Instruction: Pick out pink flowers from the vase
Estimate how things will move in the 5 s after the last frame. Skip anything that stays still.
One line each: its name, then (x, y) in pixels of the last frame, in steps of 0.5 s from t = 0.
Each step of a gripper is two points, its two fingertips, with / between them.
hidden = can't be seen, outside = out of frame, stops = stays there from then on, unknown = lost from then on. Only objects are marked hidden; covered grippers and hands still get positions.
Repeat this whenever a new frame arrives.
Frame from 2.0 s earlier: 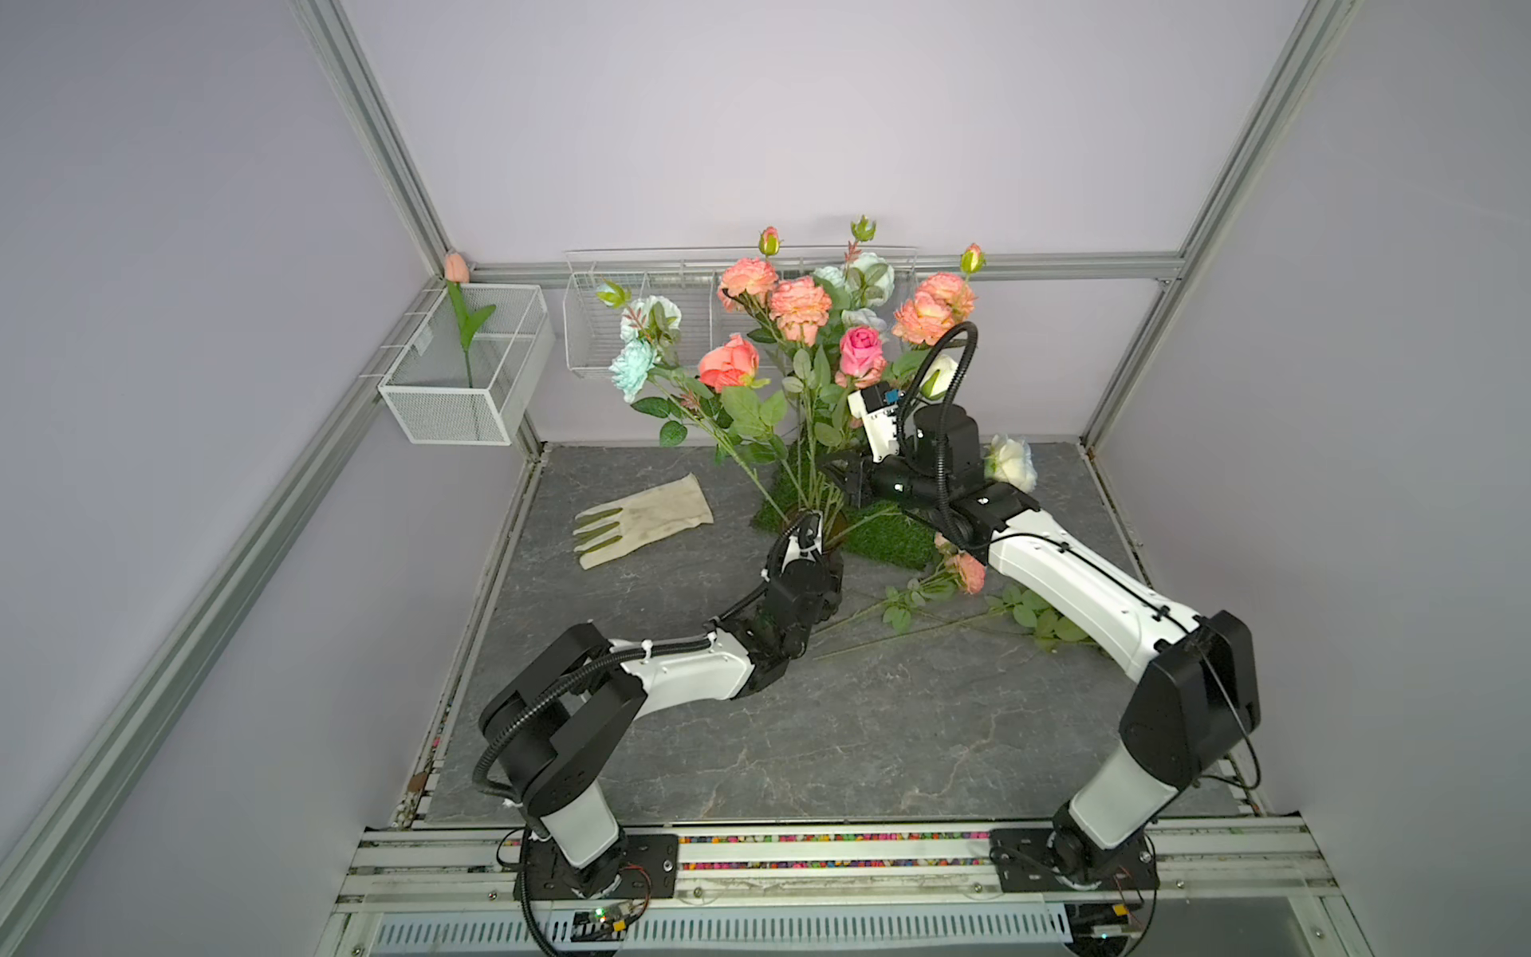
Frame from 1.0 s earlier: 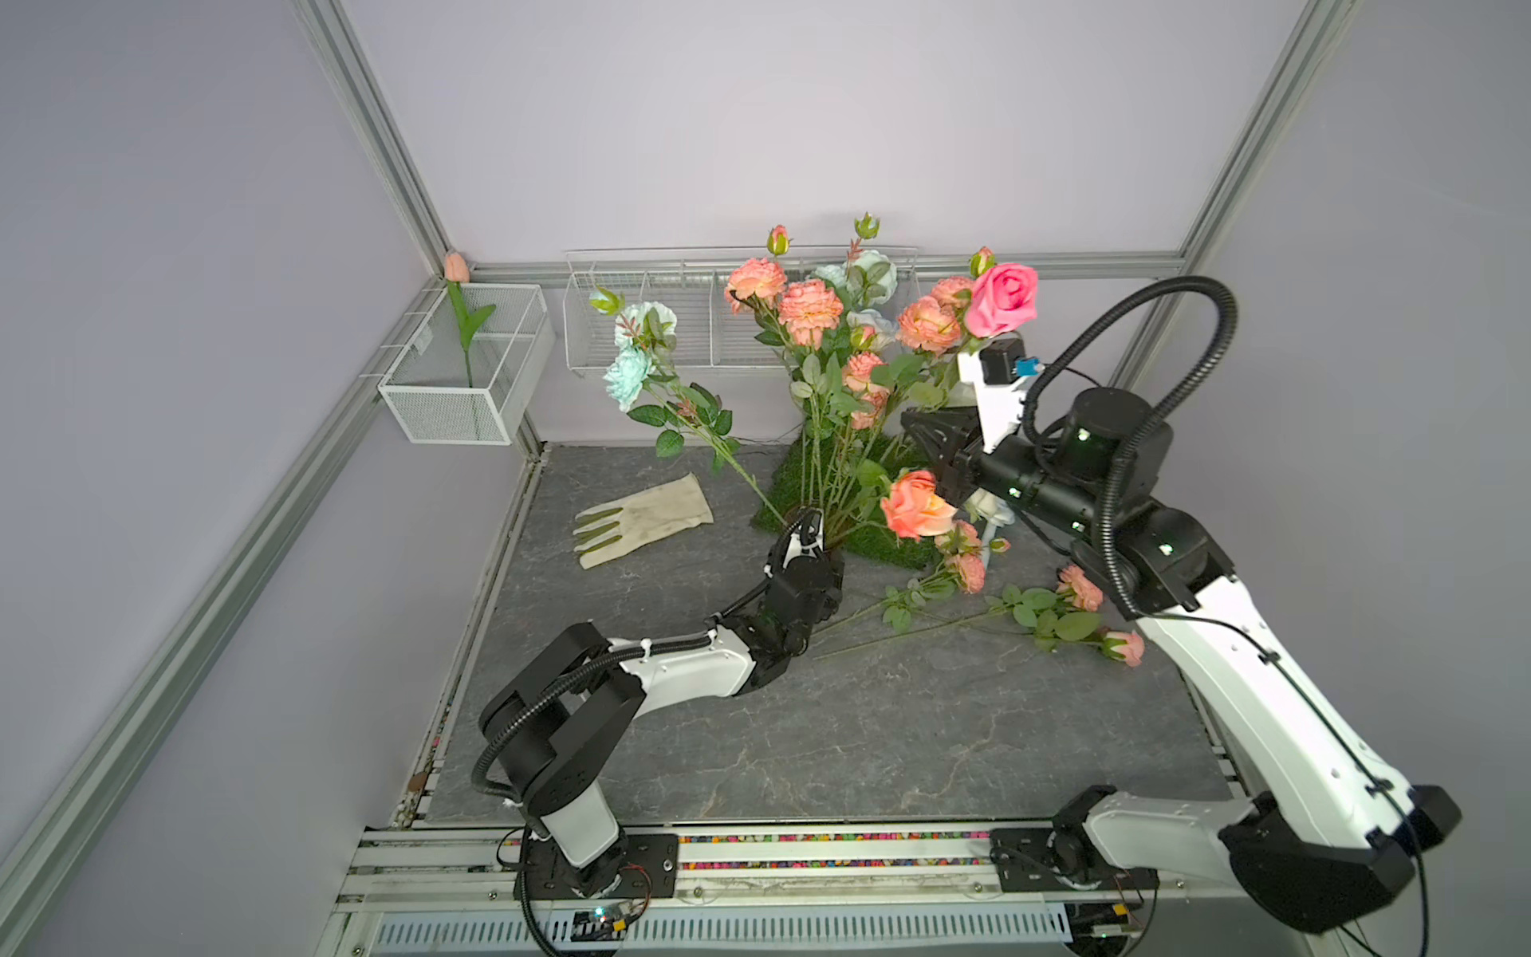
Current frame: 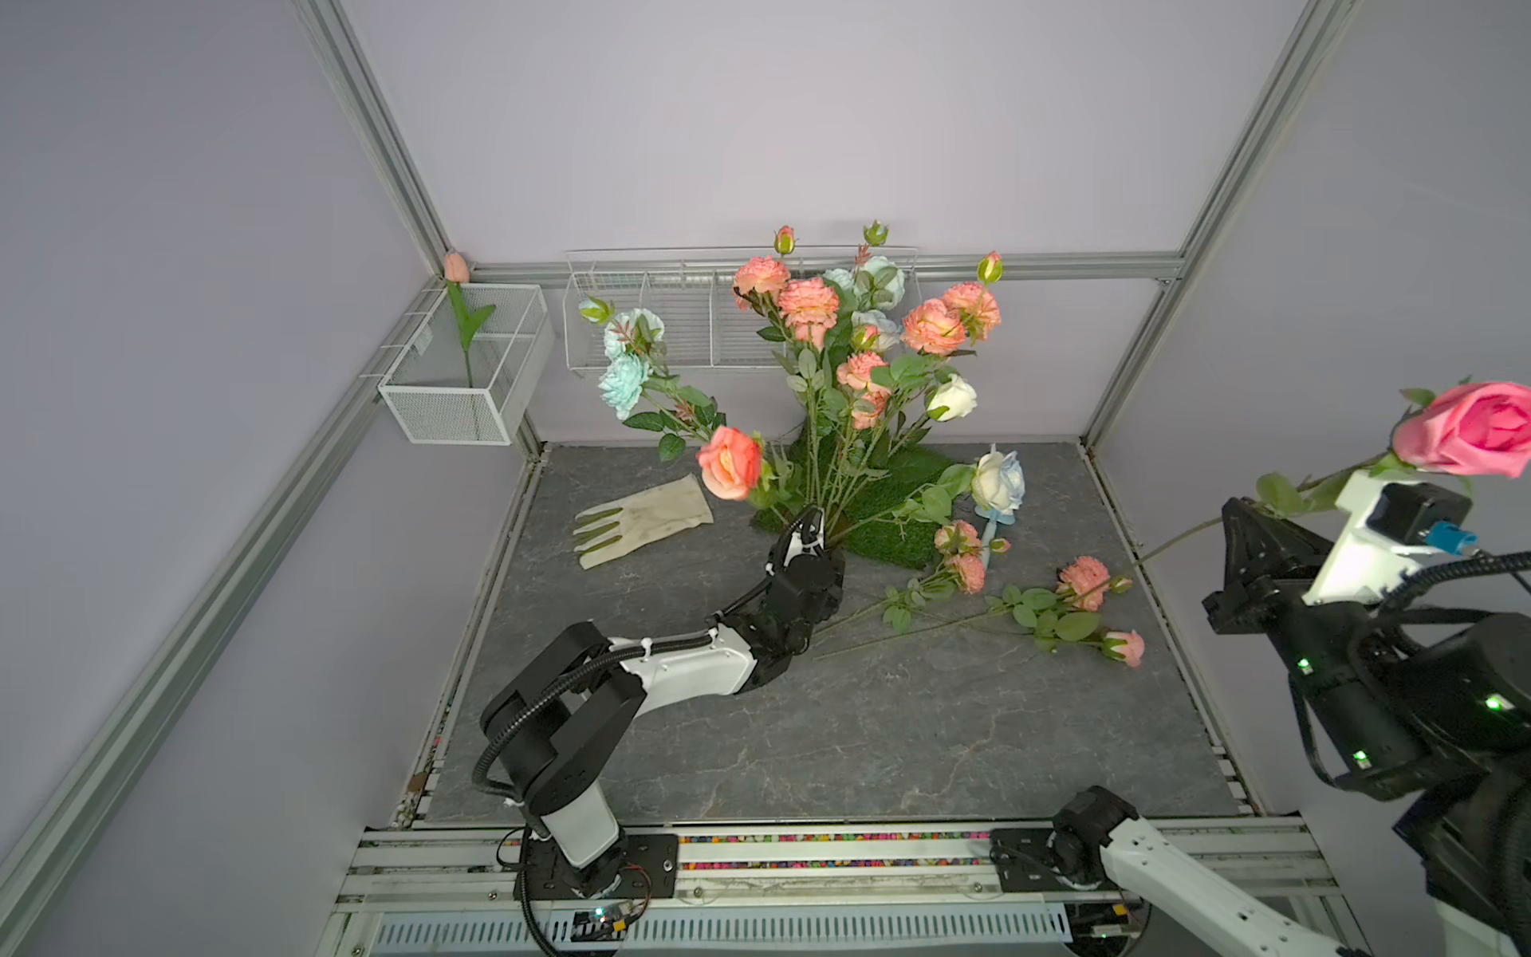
bright pink rose: (1375, 467) (1129, 522) (1010, 550) (976, 560) stops
large coral rose: (754, 481) (757, 428) (754, 445) (751, 448) (751, 450) (751, 450) (751, 450) (749, 442) (744, 419) (909, 347) (1157, 370)
robot's right gripper: (1225, 500)/(1230, 500) (1052, 552)/(1055, 553) (964, 551)/(967, 555) (945, 532)/(964, 558) (909, 593)/(931, 582) (854, 483)/(870, 468) (808, 462)/(825, 449) (784, 493)/(802, 477) (776, 478)/(782, 473) (858, 394)/(861, 391) (1072, 476)/(1075, 477)

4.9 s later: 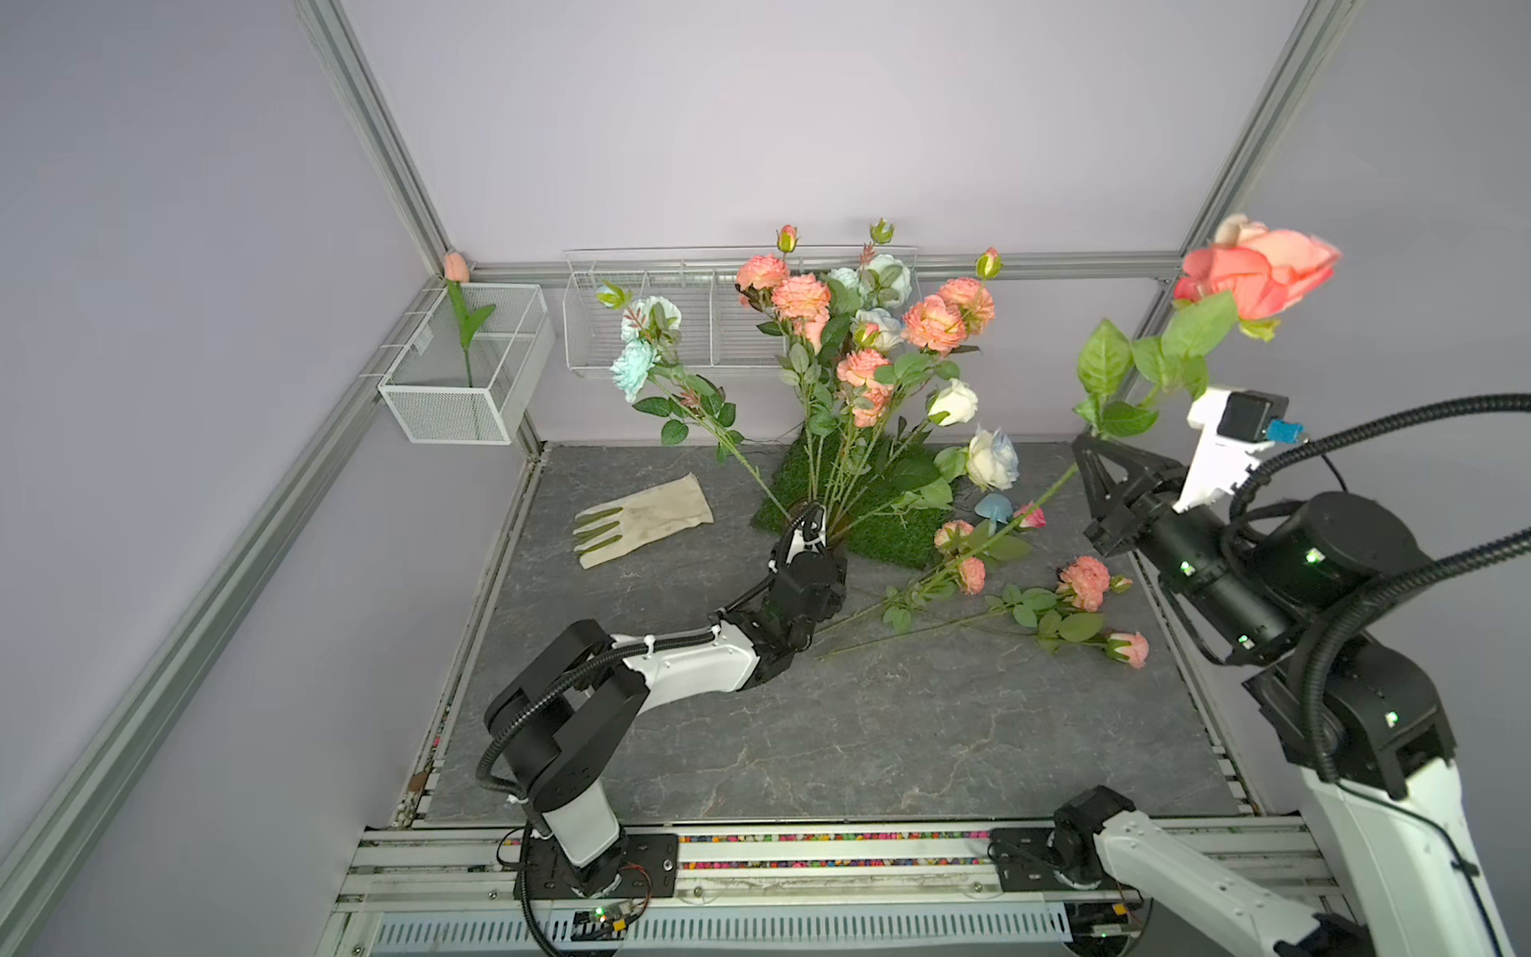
large coral rose: (1182, 342) (1058, 482) (996, 586) stops
peach-pink flower spray with bud: (923, 359) (923, 359) (921, 359) (923, 359) (923, 360) (930, 366) (1029, 378) (1172, 382) (1188, 466) (1023, 541) (976, 560)
robot's right gripper: (1072, 439)/(1075, 439) (999, 587)/(1001, 590) (970, 557)/(983, 580) (911, 489)/(925, 496) (840, 483)/(849, 483) (853, 470)/(858, 470) (893, 461)/(894, 462) (1001, 458)/(1003, 458) (1054, 529)/(1056, 531) (955, 573)/(959, 579) (924, 541)/(941, 554)

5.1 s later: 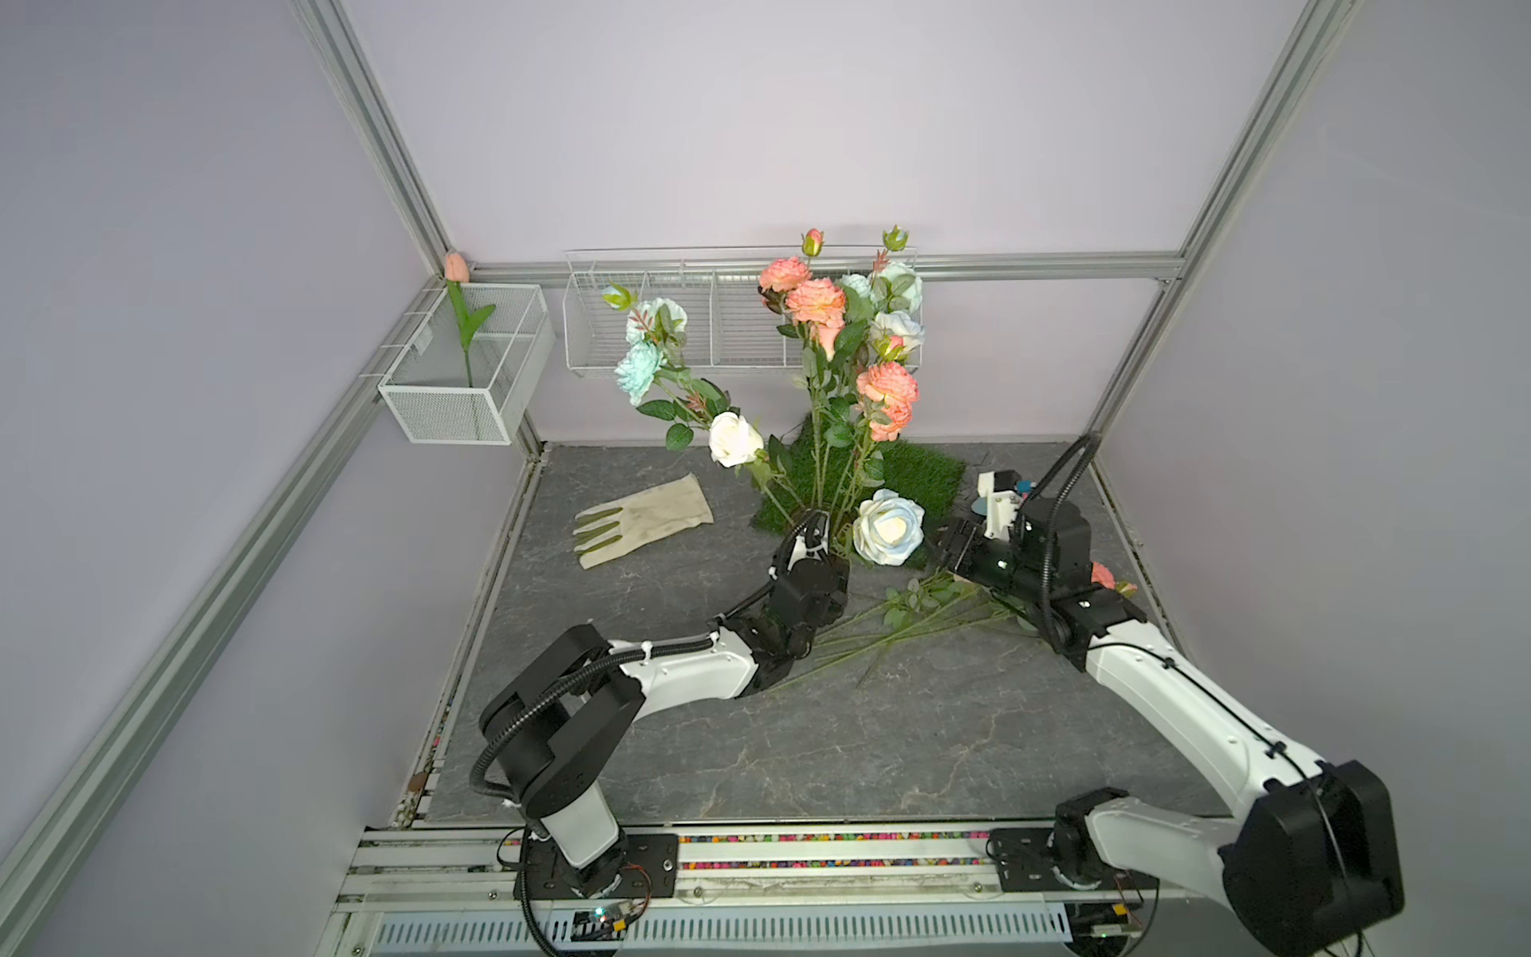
short peach-pink flower spray: (878, 416) (880, 414) (902, 407) (959, 409) (942, 397) (938, 393) (934, 388) (1023, 403) (1169, 420) (1133, 471) (1056, 522)
tall peach-pink flower spray: (809, 340) (818, 342) (811, 340) (849, 340) (820, 340) stops
robot's right gripper: (912, 526)/(929, 536) (844, 485)/(861, 486) (859, 482)/(862, 482) (944, 461)/(946, 461) (1005, 469)/(1023, 472) (886, 483)/(902, 486) (865, 462)/(869, 463) (910, 467)/(913, 467) (1036, 474)/(1039, 475) (1074, 526)/(1076, 528) (975, 559)/(977, 562)

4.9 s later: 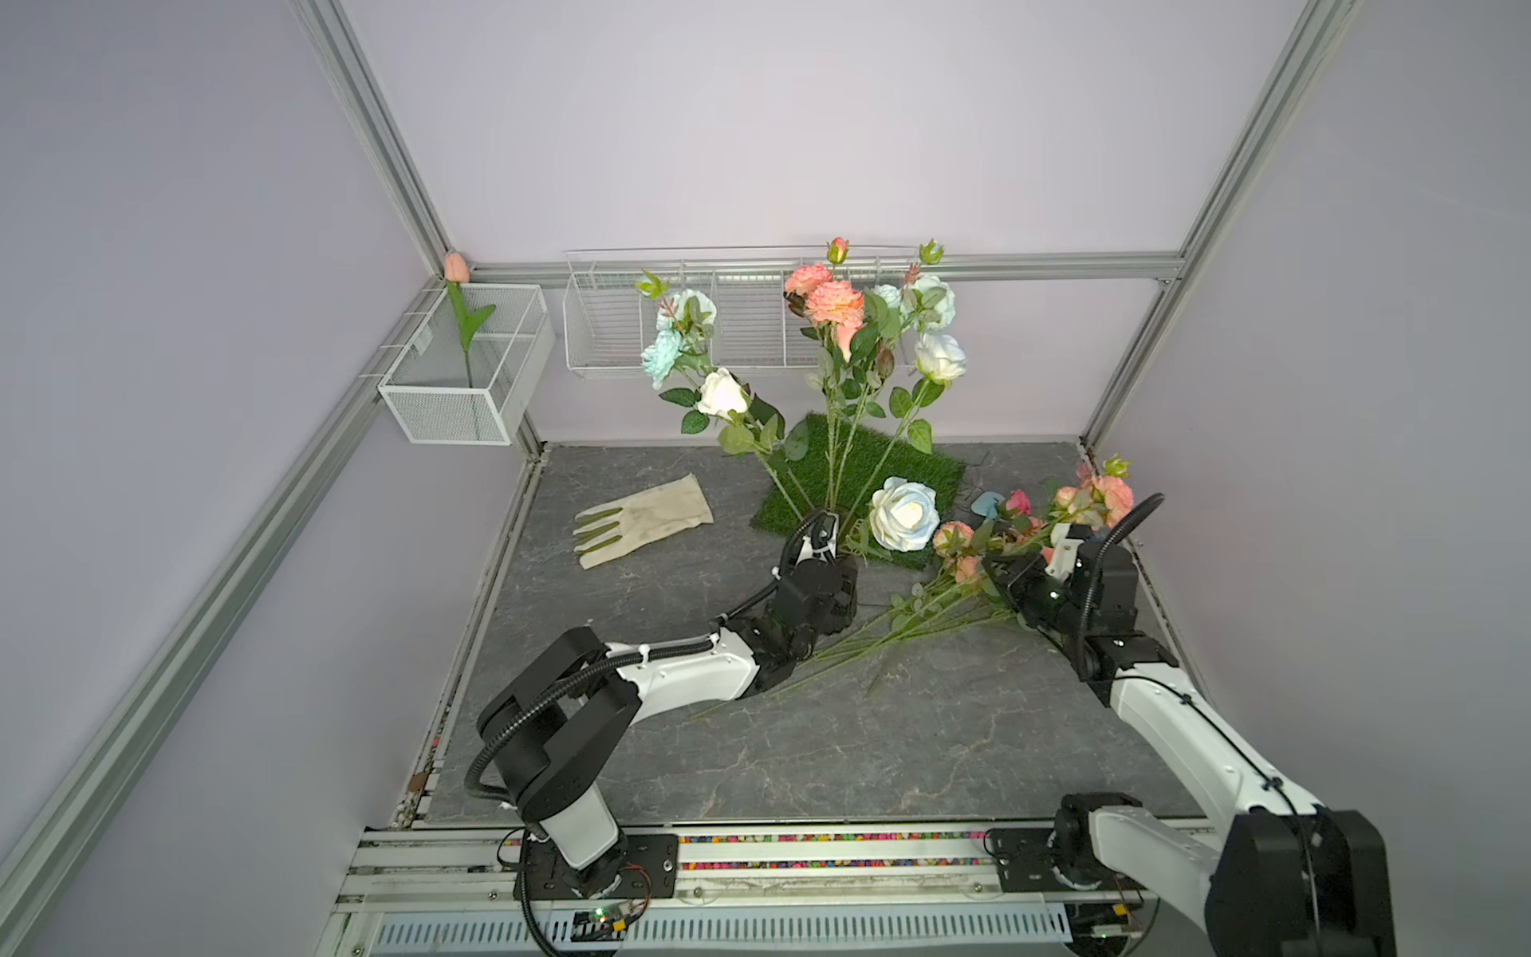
short peach-pink flower spray: (1067, 519) (1012, 534) (978, 543) stops
robot's right gripper: (985, 559)/(987, 562) (954, 567)/(961, 581) (988, 549)/(1011, 575) (982, 544)/(1011, 559) (902, 512)/(923, 509) (856, 463)/(870, 459) (826, 447)/(838, 443) (824, 436)/(841, 432) (819, 433)/(826, 432) (833, 432)/(837, 431) (836, 458)/(840, 456)

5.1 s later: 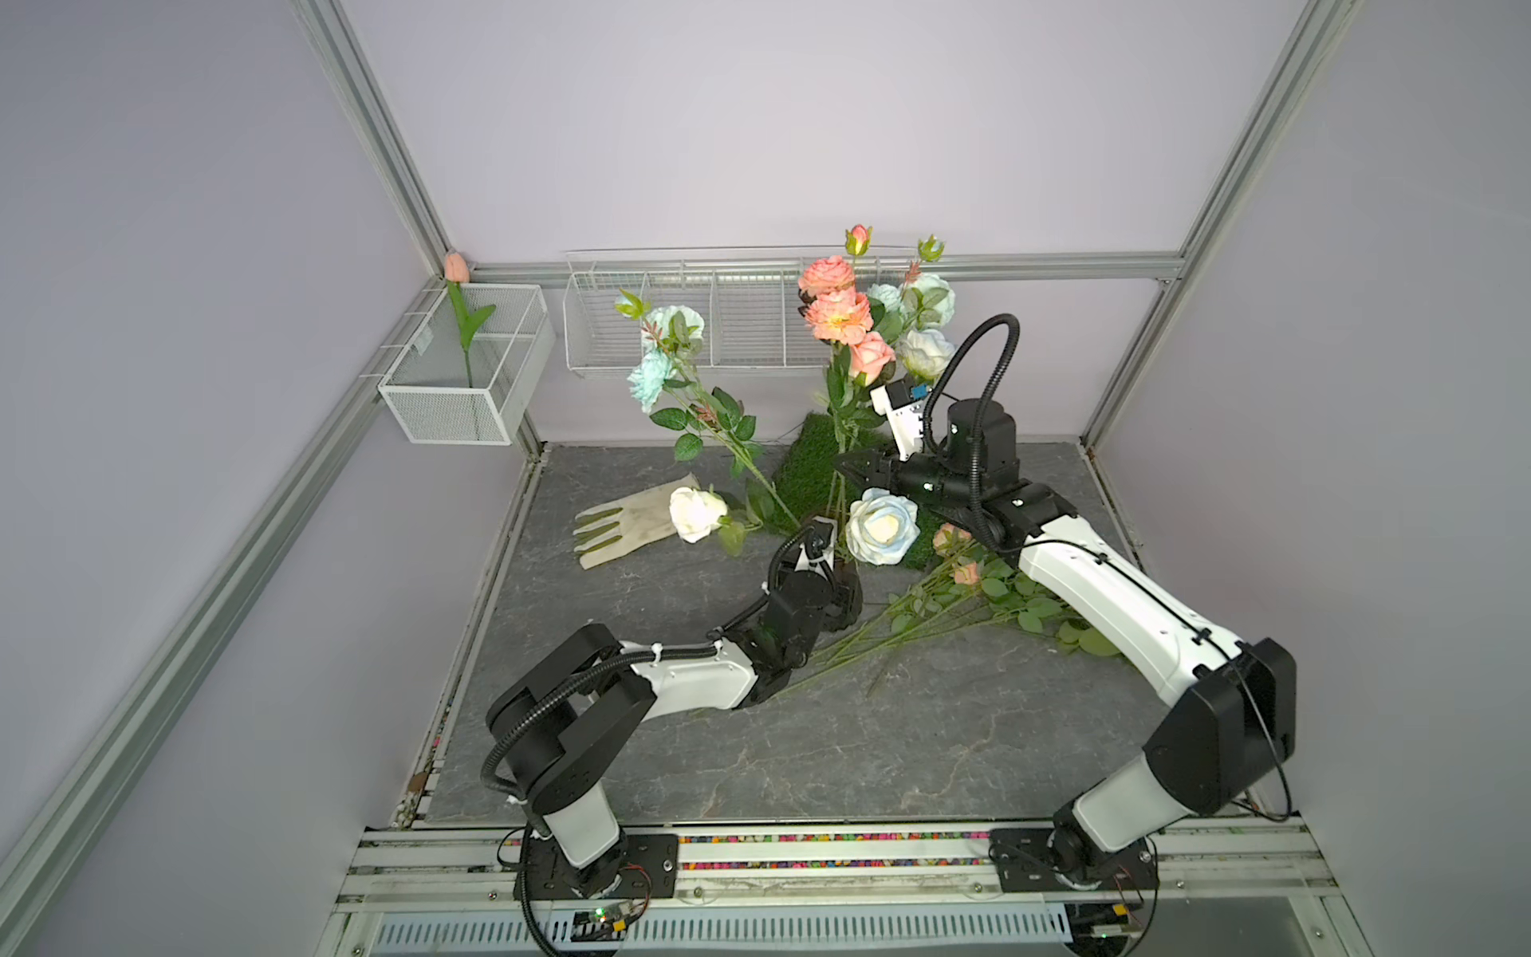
light pink rose: (861, 400) (851, 396) (841, 392) (838, 384) (847, 369) (906, 419) (977, 485) (1029, 542) (1012, 557) stops
tall peach-pink flower spray: (840, 342) (809, 346) (779, 349) (757, 352) (748, 354) (741, 358) (735, 362) (730, 366) (734, 366) stops
robot's right gripper: (832, 462)/(837, 460) (826, 482)/(836, 477) (822, 456)/(841, 450) (813, 444)/(826, 441) (821, 440)/(824, 438) (916, 398)/(919, 397) (1078, 478)/(1081, 479) (991, 549)/(994, 555) (1005, 531)/(1021, 554) (1001, 501)/(1026, 515) (974, 510)/(998, 519)

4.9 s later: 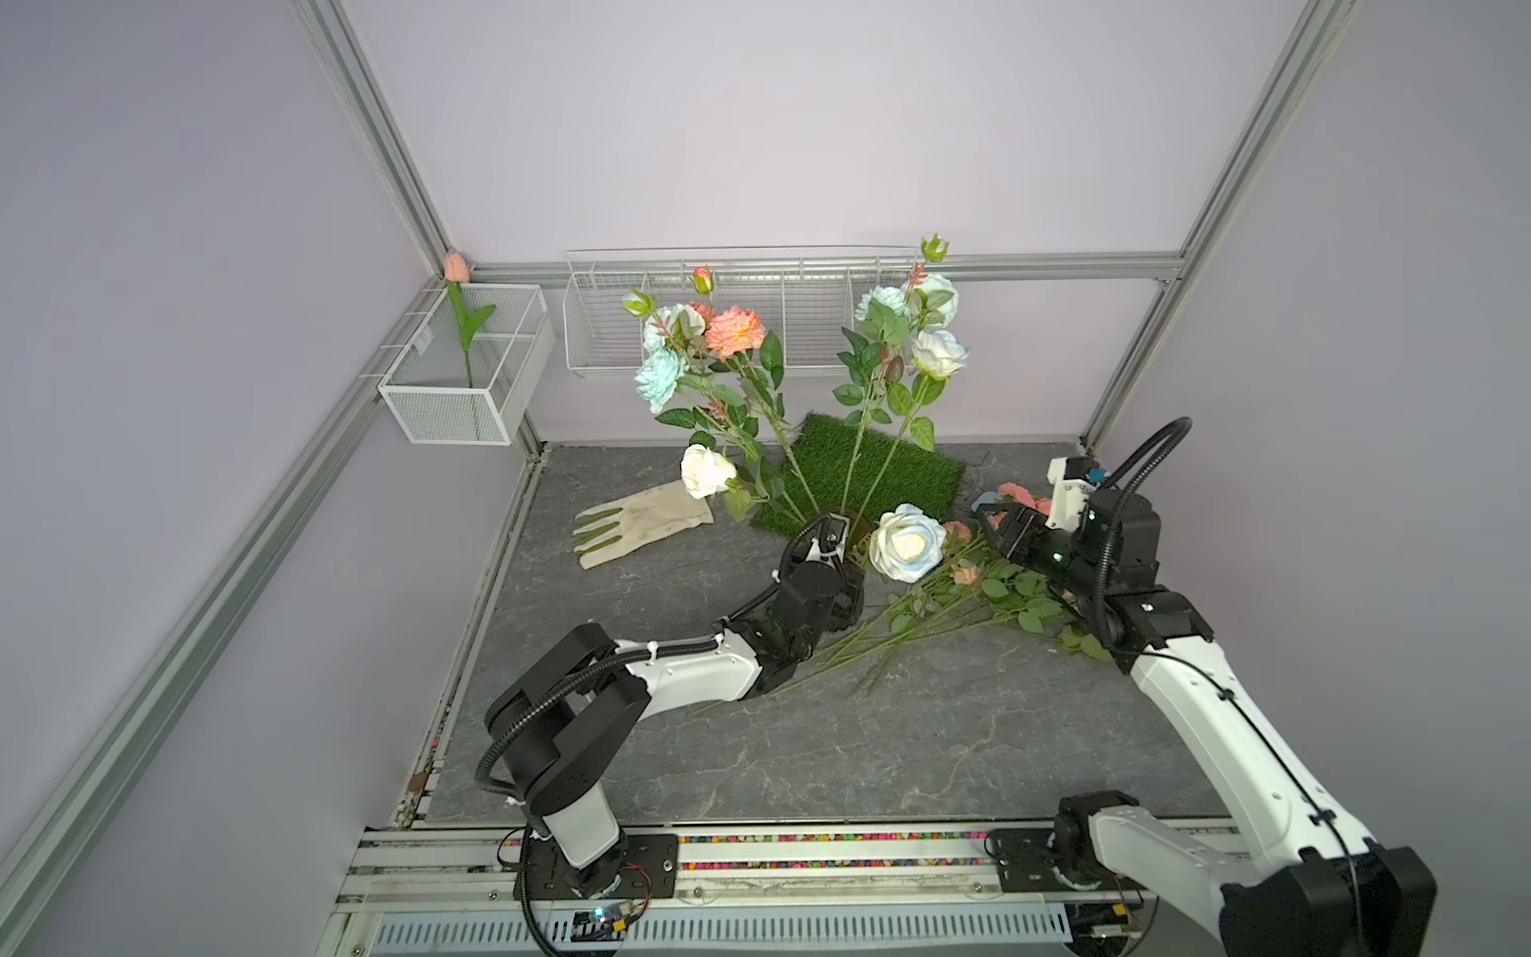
tall peach-pink flower spray: (744, 364) (752, 362) (754, 361) (761, 361) (758, 361) (758, 364) (820, 280) (1065, 374) (1092, 493) (1043, 562) (1041, 572)
robot's right gripper: (978, 508)/(1002, 519) (953, 516)/(977, 521) (893, 490)/(912, 481) (834, 453)/(850, 442) (802, 476)/(815, 467) (788, 463)/(791, 461) (829, 416)/(831, 414) (1083, 397)/(1087, 398) (1009, 593)/(1011, 596) (982, 554)/(992, 583) (1018, 542)/(1040, 578)

